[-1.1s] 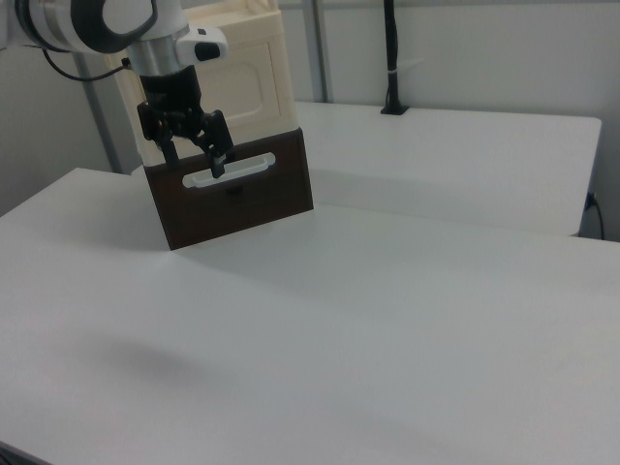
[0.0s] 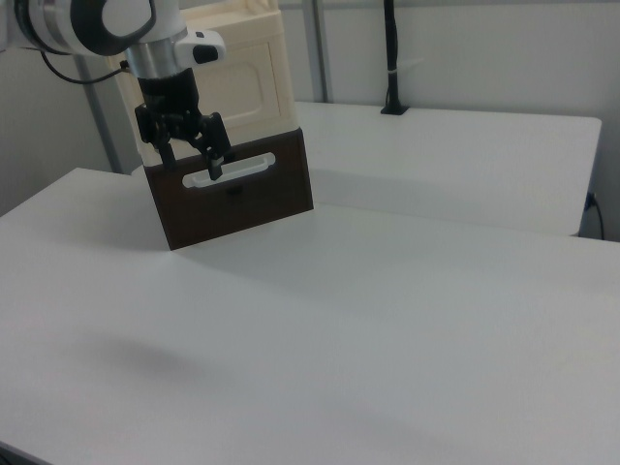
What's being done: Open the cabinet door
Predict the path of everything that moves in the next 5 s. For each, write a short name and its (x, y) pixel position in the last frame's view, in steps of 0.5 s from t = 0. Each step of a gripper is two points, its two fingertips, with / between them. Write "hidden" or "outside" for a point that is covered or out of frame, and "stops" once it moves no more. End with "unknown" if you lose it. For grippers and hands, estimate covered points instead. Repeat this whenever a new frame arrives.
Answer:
gripper: (217, 177)/(175, 168) (206, 175)/(157, 176) (196, 146)/(146, 150) (175, 133)/(147, 132) (173, 124)/(157, 126) (170, 117)/(157, 120) (168, 115)/(155, 118) (164, 111)/(151, 114) (164, 108)/(151, 111) stops

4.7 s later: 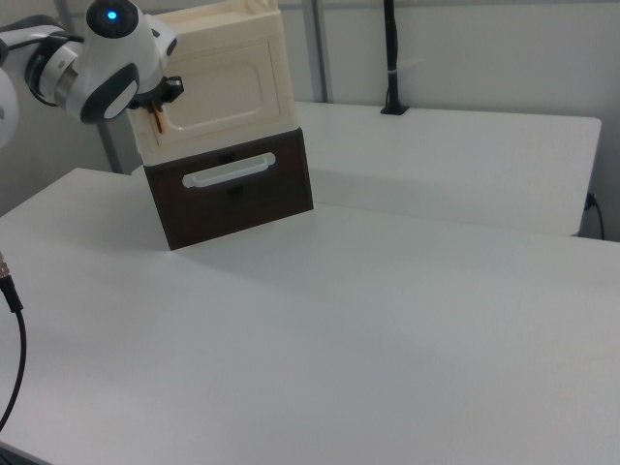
cream cabinet door with copper handle: (213, 94) (213, 94) (213, 94) (218, 97) (224, 99) (239, 102) (265, 106) (282, 104) (292, 102) stops
gripper: (159, 108)/(153, 109) (160, 108)/(153, 109) (160, 109)/(154, 110) (162, 111)/(156, 113) (182, 121)/(167, 123) (241, 136)/(214, 136) (304, 154)/(253, 152) (314, 171)/(261, 171) (305, 182)/(248, 178) (279, 174)/(226, 164) (223, 173)/(174, 159)

